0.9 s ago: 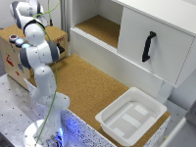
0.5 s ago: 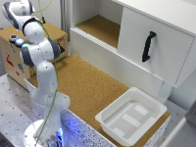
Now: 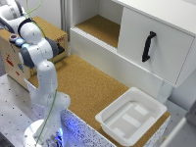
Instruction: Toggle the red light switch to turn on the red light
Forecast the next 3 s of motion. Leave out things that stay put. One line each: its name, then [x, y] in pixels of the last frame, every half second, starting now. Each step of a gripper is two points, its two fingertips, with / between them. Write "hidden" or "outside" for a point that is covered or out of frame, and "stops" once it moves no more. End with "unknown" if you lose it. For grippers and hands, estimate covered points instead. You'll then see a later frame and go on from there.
gripper: [24, 28]/[12, 30] [21, 26]/[9, 27] [16, 27]/[8, 28] [13, 28]/[12, 28] [13, 31]/[13, 31] [13, 30]/[13, 30] [19, 27]/[16, 27]

